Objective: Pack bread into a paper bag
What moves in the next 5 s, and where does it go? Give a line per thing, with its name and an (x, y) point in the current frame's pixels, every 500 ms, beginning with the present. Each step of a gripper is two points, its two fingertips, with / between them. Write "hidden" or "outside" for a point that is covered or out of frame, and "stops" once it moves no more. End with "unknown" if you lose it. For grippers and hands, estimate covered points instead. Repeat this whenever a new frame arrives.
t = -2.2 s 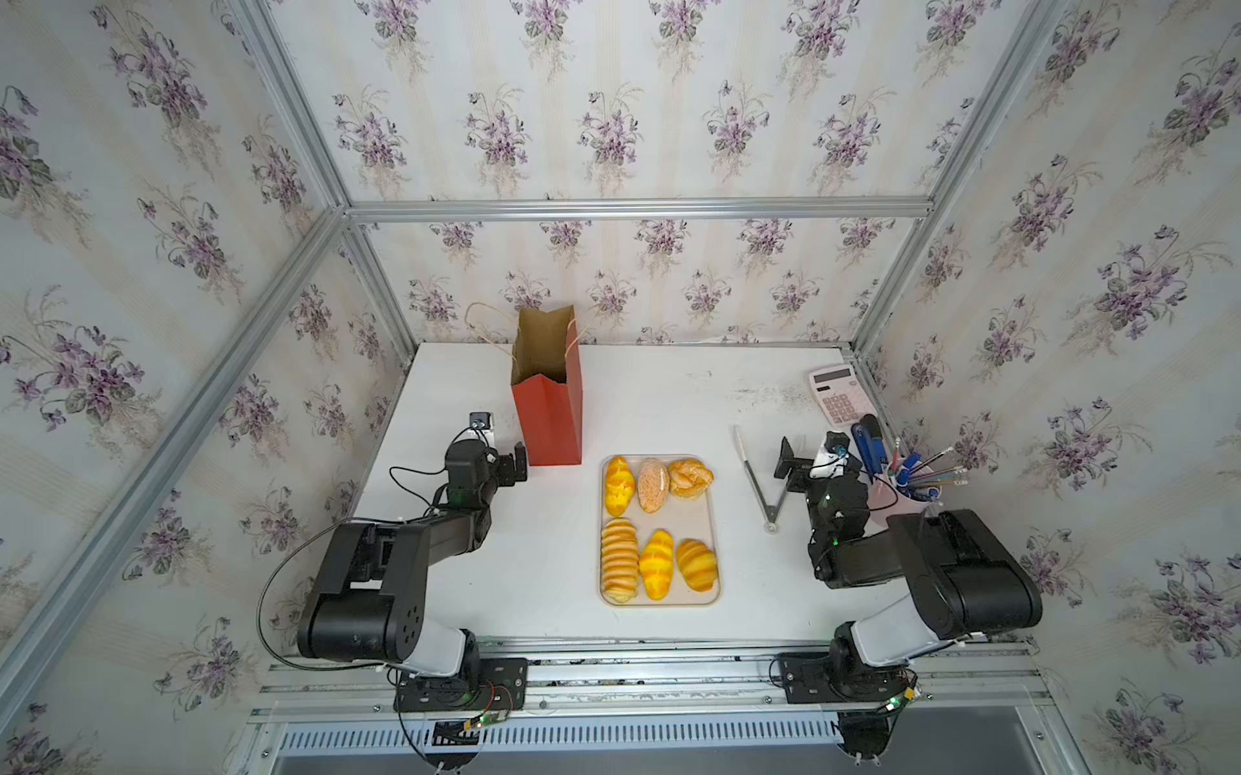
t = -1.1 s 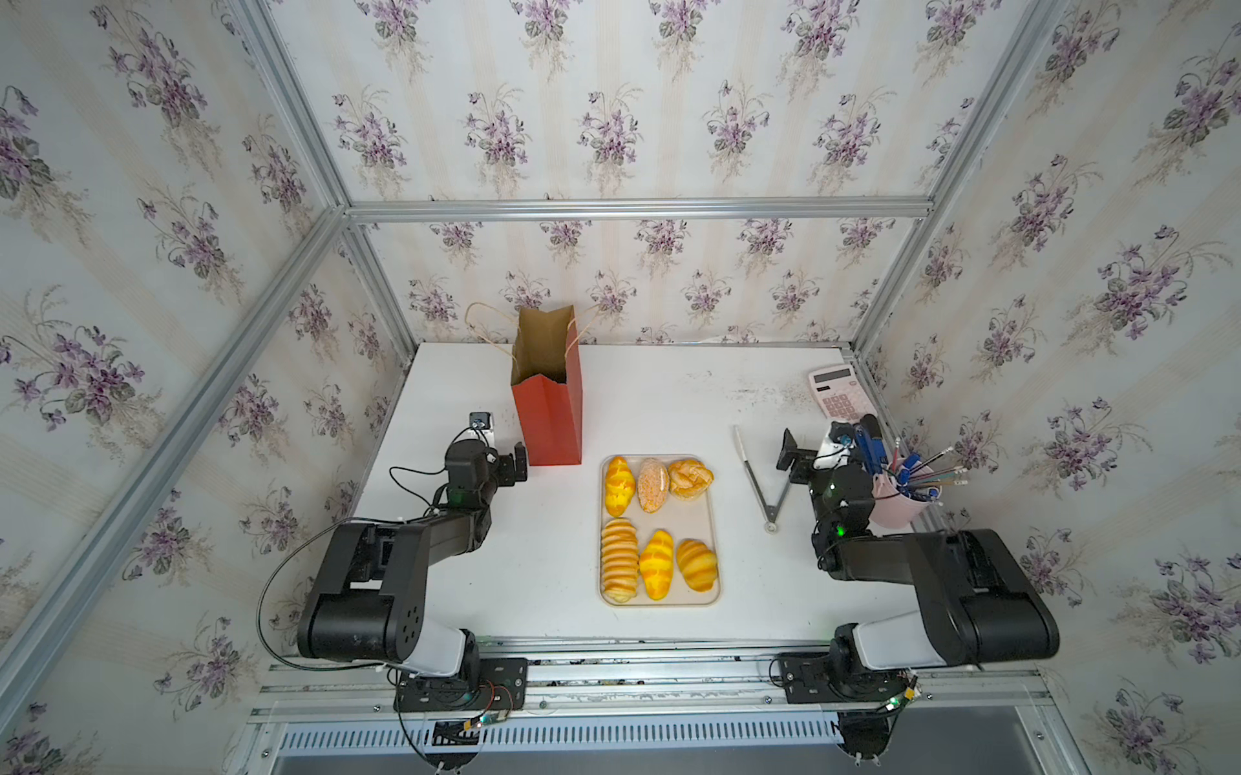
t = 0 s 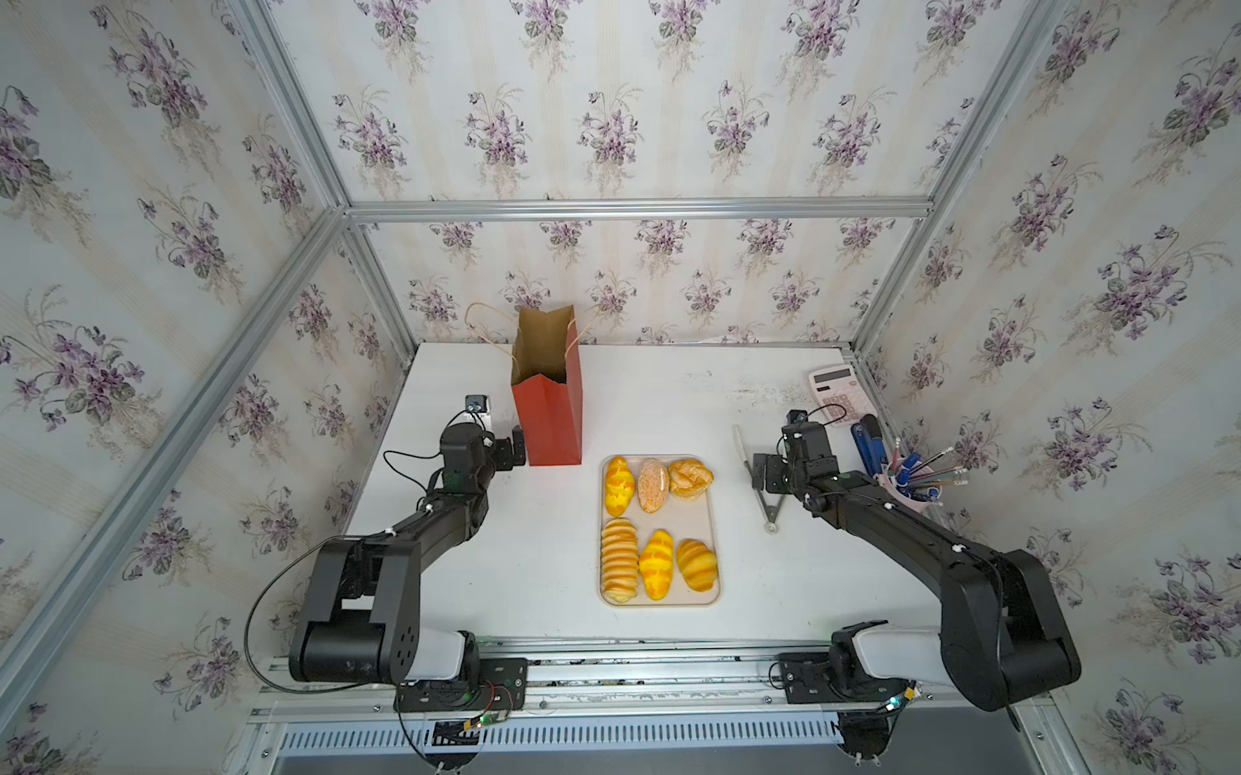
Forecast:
robot's left gripper: (471, 433)/(518, 428) (444, 419)/(494, 404) (450, 406)/(499, 392) (445, 396)/(492, 382) (460, 385)/(505, 374) stops
robot's right gripper: (758, 466)/(807, 468) (755, 481)/(803, 482) (755, 482)/(804, 483) (755, 481)/(804, 483) (755, 492)/(804, 494) (753, 493)/(801, 493) (747, 489)/(794, 486) (748, 483)/(794, 482) (746, 479)/(792, 480) (741, 485)/(786, 489) (747, 481)/(779, 484)

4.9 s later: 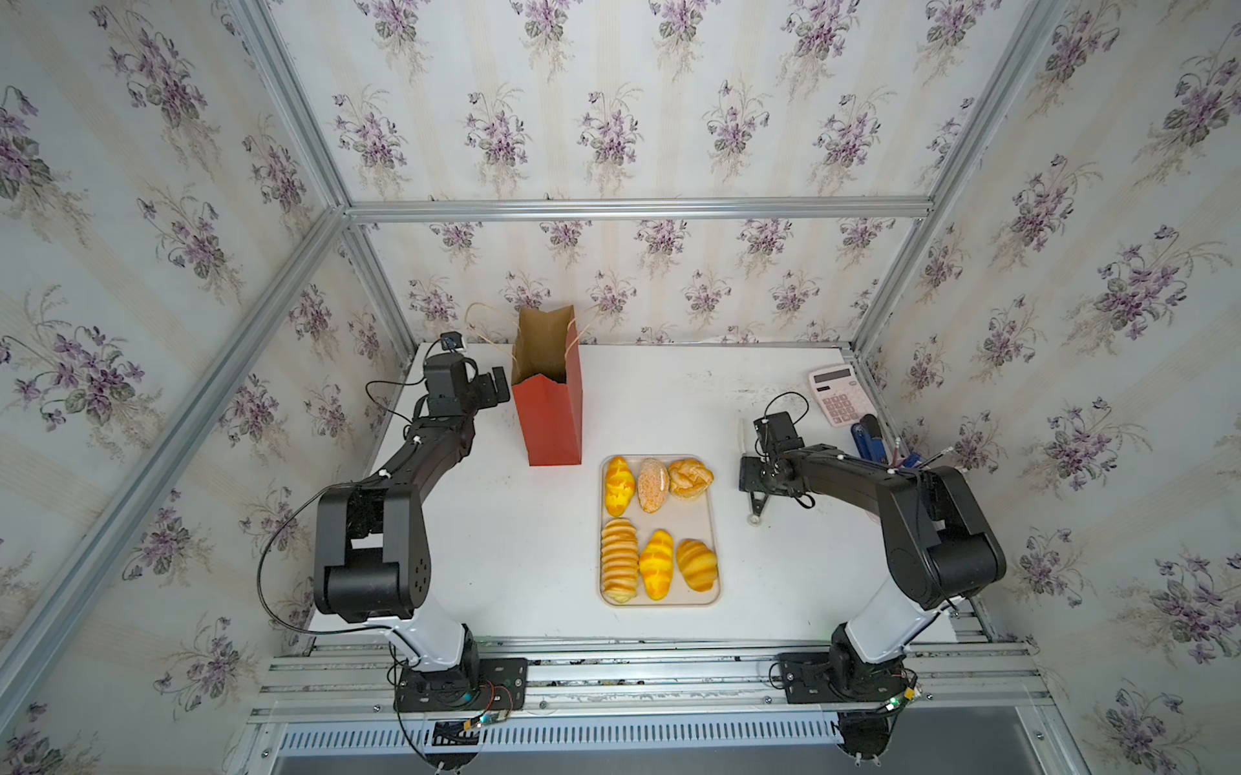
metal tongs with white tips: (762, 471) (763, 470) (755, 465) (739, 468) (719, 487) (712, 499) (708, 506) stops
robot's right gripper: (746, 482)/(780, 485) (752, 484)/(781, 484) (745, 477)/(773, 474) (727, 481)/(755, 474) (713, 502)/(743, 491) (706, 523)/(738, 510) (704, 524)/(738, 512) stops

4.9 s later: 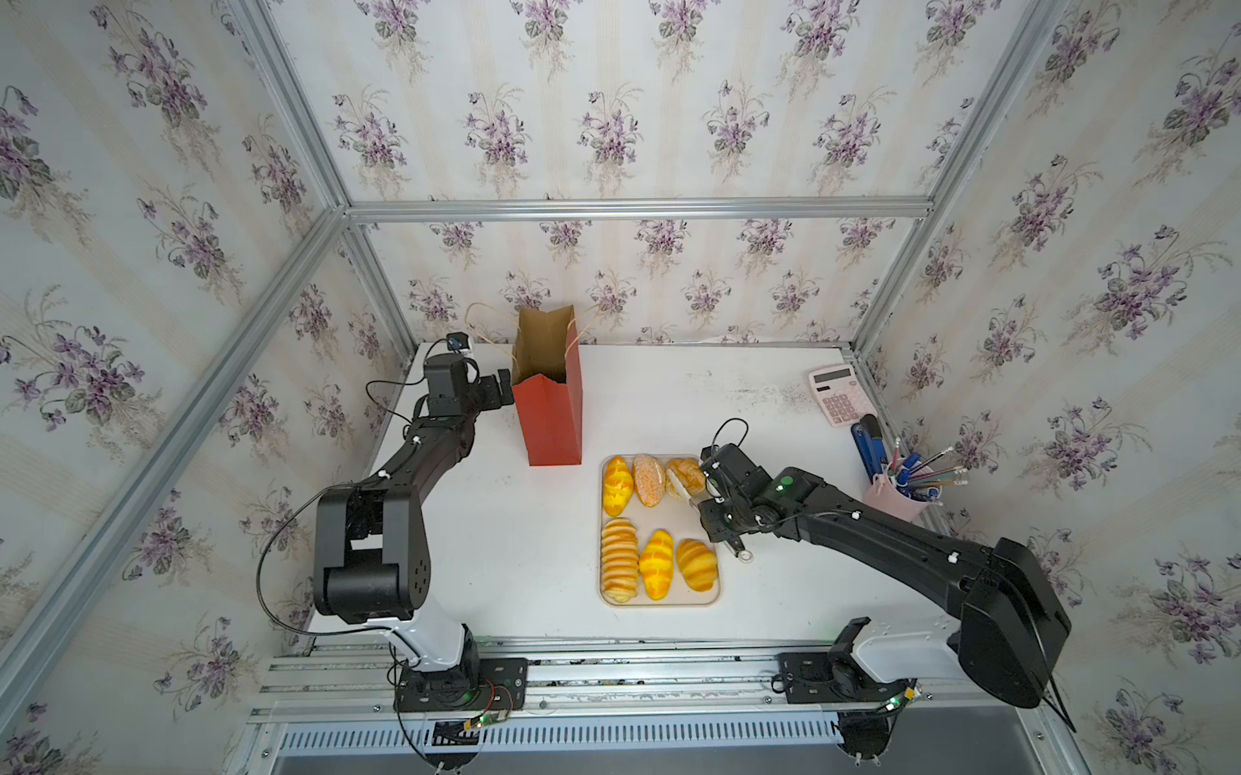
metal tongs with white tips: (710, 510) (706, 512) (710, 521) (709, 515) (706, 514) (701, 482) (660, 431) (616, 412) (586, 396) (589, 373) (587, 368)
golden triangular pastry: (686, 475) (685, 477) (686, 477) (685, 474) (681, 473) (670, 437) (619, 389) (565, 378) (534, 361) (542, 342) (541, 339)
robot's right gripper: (704, 522)/(727, 514) (700, 527)/(731, 516) (705, 537)/(735, 527) (701, 531)/(726, 523) (703, 526)/(718, 522) (704, 495)/(717, 490) (663, 449)/(676, 440) (622, 435)/(634, 423) (596, 413)/(607, 401) (601, 393)/(611, 382) (596, 390)/(607, 378)

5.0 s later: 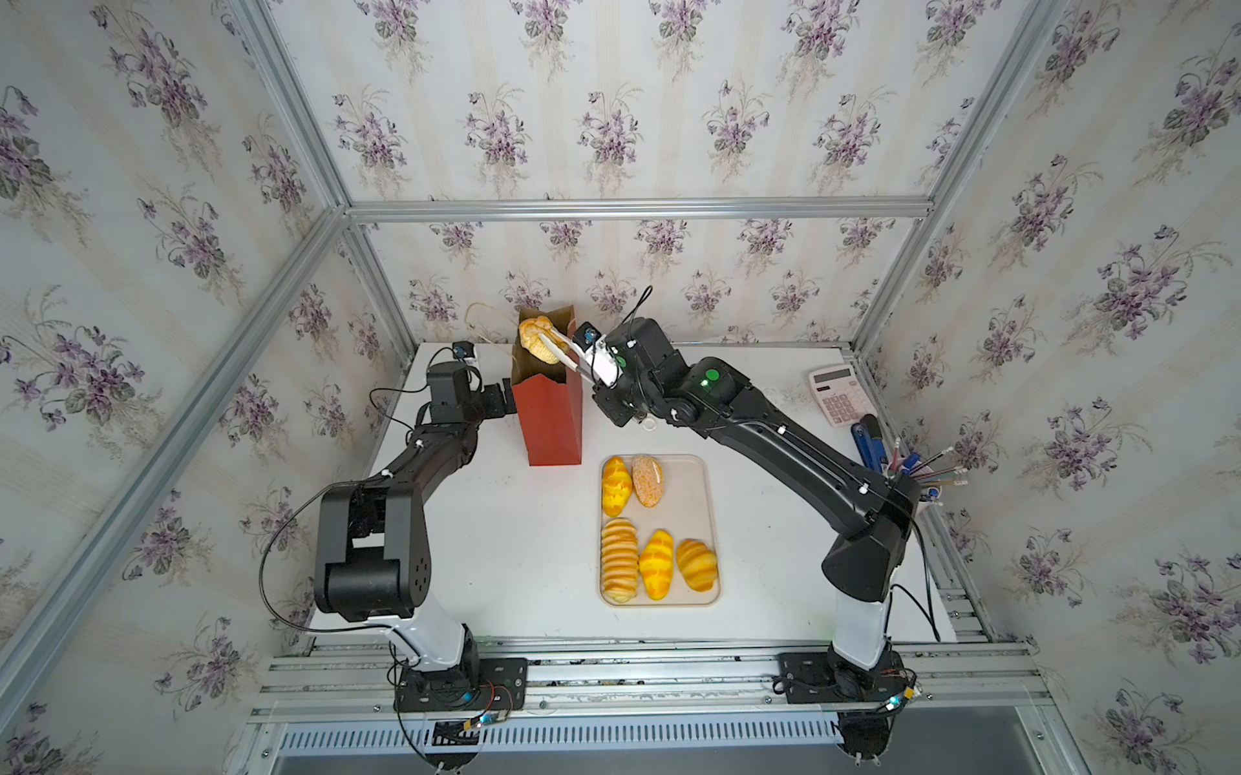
metal tongs with white tips: (587, 368) (589, 374) (591, 376) (590, 374) (587, 372) (597, 374) (652, 435) (673, 470) (672, 486) (670, 496) (675, 499)
robot's left gripper: (471, 390)/(514, 382) (472, 390)/(514, 382) (471, 390)/(514, 382) (471, 390)/(514, 382) (471, 390)/(514, 382) (471, 391)/(514, 382) (470, 391)/(513, 382) (465, 367)/(505, 356) (473, 352)/(510, 340) (480, 335)/(515, 325) (491, 340)/(525, 330)
robot's right gripper: (596, 390)/(607, 378) (594, 392)/(609, 377) (594, 391)/(612, 373) (595, 387)/(615, 368) (590, 388)/(612, 367) (588, 378)/(611, 355) (663, 454)/(689, 436) (674, 485)/(700, 470) (663, 500)/(687, 487) (668, 509)/(693, 497) (669, 515)/(693, 504)

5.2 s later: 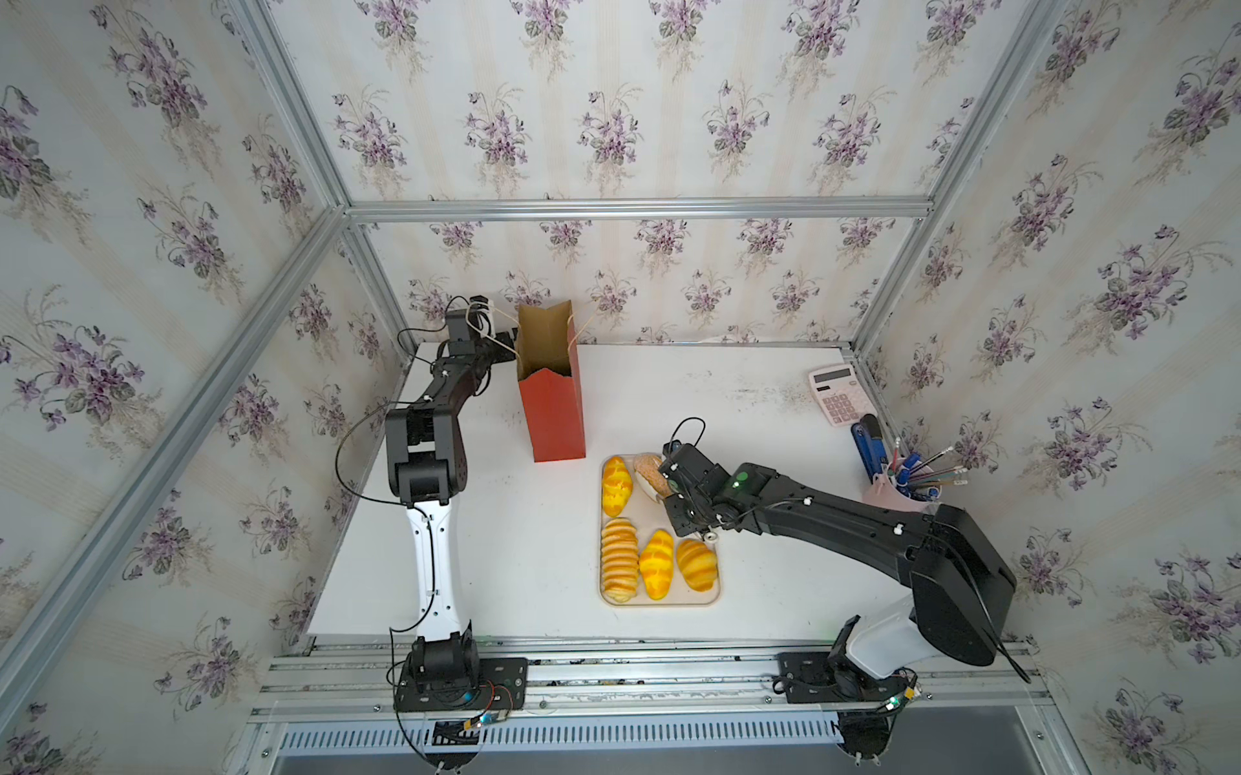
metal tongs with white tips: (677, 500) (670, 486) (655, 457) (632, 429) (603, 401) (585, 374) (578, 377) (583, 367) (581, 365) (600, 386) (652, 446)
oval sesame bread roll: (654, 477) (645, 459) (623, 426) (588, 396) (554, 370) (540, 339) (532, 346) (541, 338) (541, 339) hidden hidden
robot's right gripper: (671, 514)/(693, 505) (669, 512)/(685, 504) (651, 467)/(669, 457) (630, 450)/(647, 436) (597, 422)/(613, 405) (585, 385)/(601, 369) (575, 393)/(589, 378) (581, 381)/(595, 367) (576, 385)/(598, 364) (573, 383)/(595, 361) (649, 466)/(674, 447)

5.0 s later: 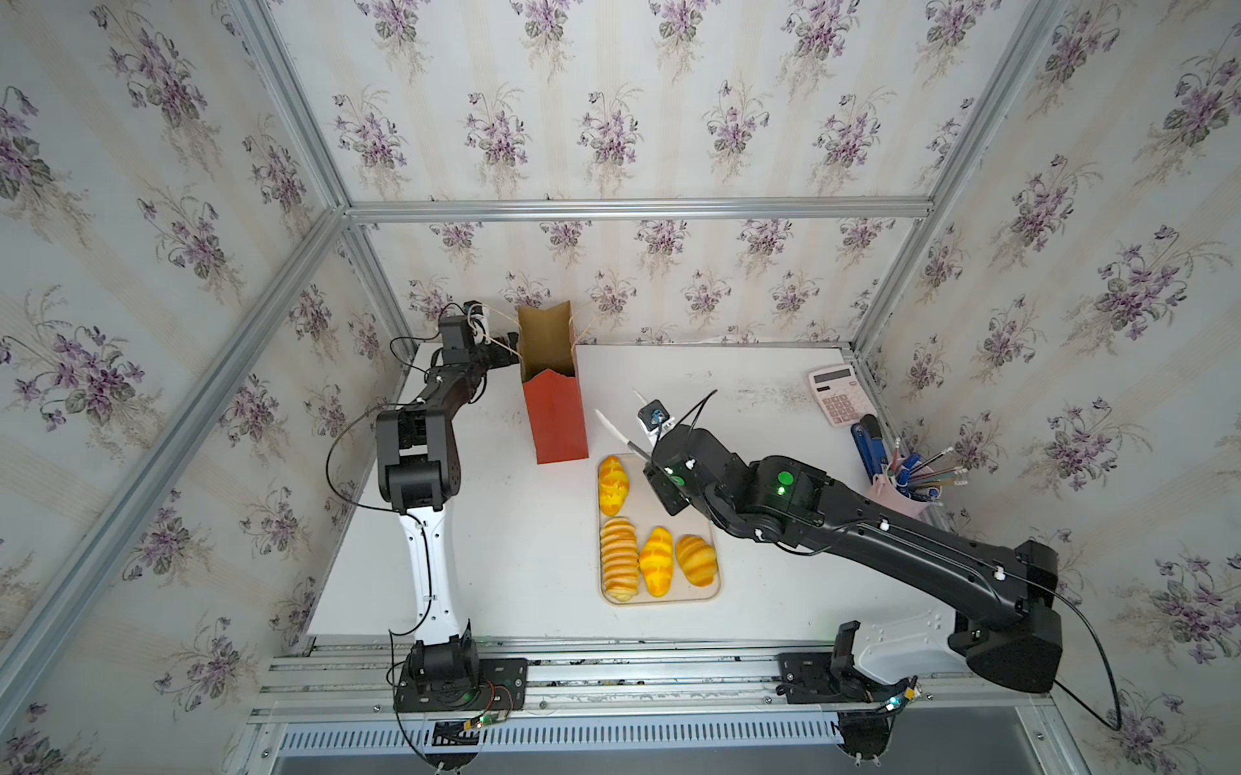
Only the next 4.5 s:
metal tongs with white tips: (652, 446) (651, 501) (645, 512) (644, 510) (640, 510) (636, 492) (633, 457) (619, 423) (601, 383) (585, 367)
yellow twisted bread: (613, 484) (613, 484) (613, 484) (613, 484) (609, 486) (605, 469) (595, 428) (576, 389) (557, 347) (543, 338)
robot's right gripper: (649, 466)/(674, 447) (643, 515)/(667, 499) (635, 528)/(658, 514) (636, 525)/(658, 512) (635, 526)/(652, 515) (634, 517)/(647, 508) (631, 468)/(647, 456) (619, 436)/(635, 420) (606, 393)/(621, 376) (586, 380)/(599, 364)

